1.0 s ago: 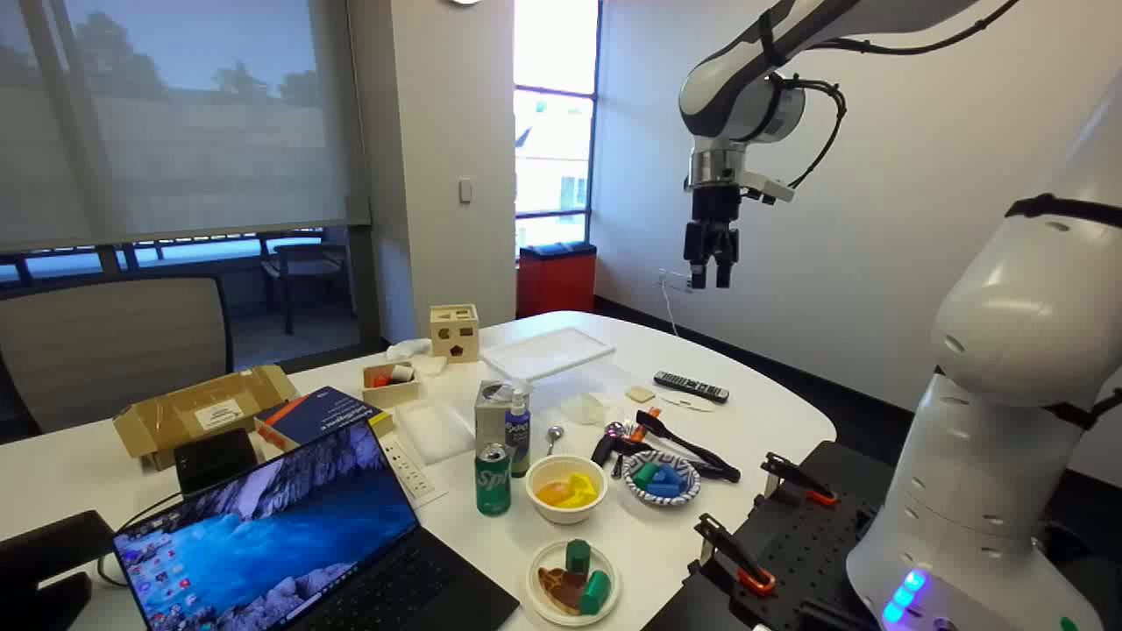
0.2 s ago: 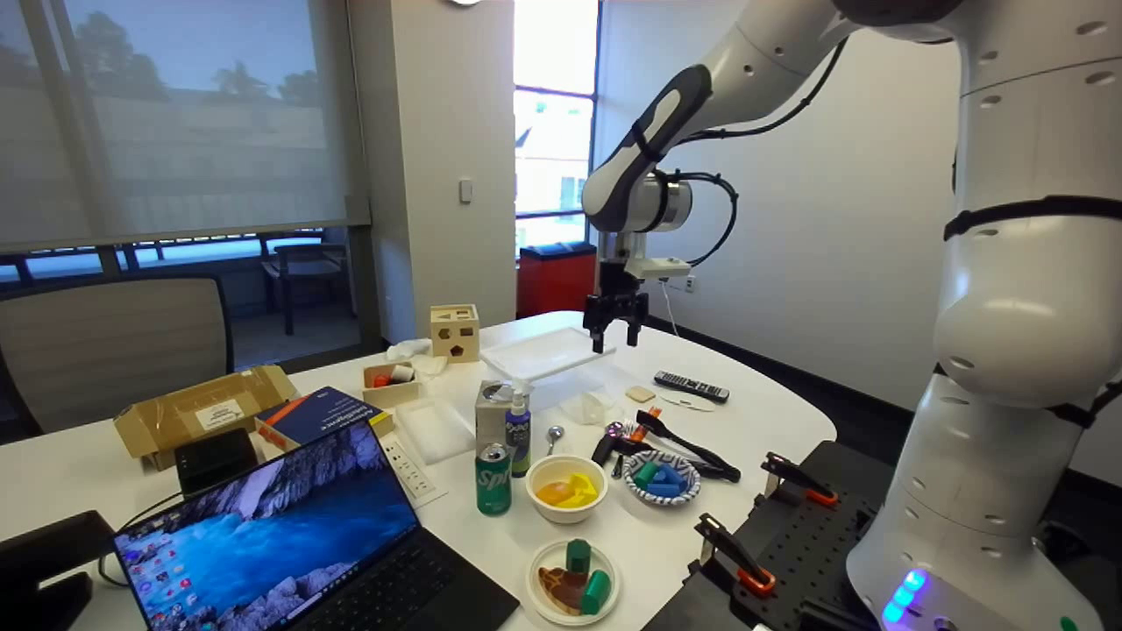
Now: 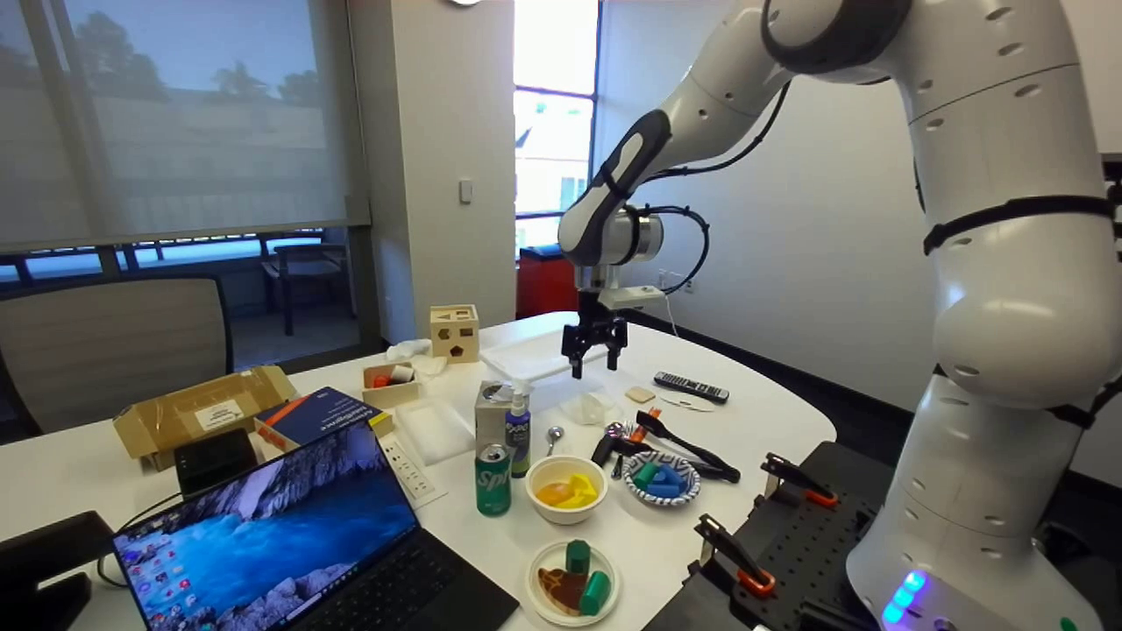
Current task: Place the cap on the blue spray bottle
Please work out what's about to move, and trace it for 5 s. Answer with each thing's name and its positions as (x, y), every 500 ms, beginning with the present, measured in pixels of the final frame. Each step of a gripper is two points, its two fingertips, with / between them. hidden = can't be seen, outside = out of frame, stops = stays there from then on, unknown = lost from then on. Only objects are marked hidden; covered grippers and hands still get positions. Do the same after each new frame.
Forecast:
clear plastic cap: (570, 447) (570, 447) (570, 447) (570, 447) (570, 447) (573, 440) (564, 387) (544, 364) (532, 379) (525, 387) (522, 389)
gripper: (610, 370)/(578, 378) (590, 421)/(557, 430) (581, 427)/(549, 437) (585, 442)/(553, 452) (577, 455)/(561, 460) (580, 450)/(571, 453) (570, 385)/(561, 388) (546, 360)/(538, 363) (534, 379)/(527, 383) (529, 385)/(521, 389) (526, 390)/(518, 394)

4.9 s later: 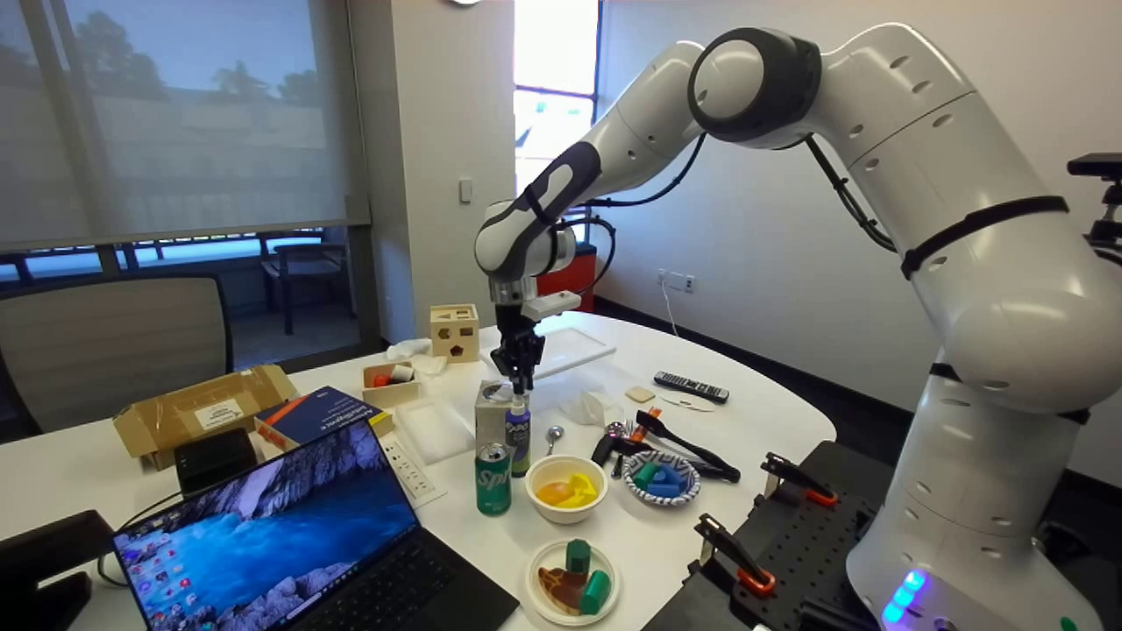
gripper: (527, 389)/(520, 393) (522, 390)/(515, 394) (523, 388)/(516, 392) (522, 390)/(515, 395) (524, 393)/(517, 398) (523, 395)/(516, 400) (521, 394)/(514, 399) (524, 394)/(515, 401) (534, 396)/(512, 414) (535, 385)/(511, 402) (553, 338)/(529, 347)

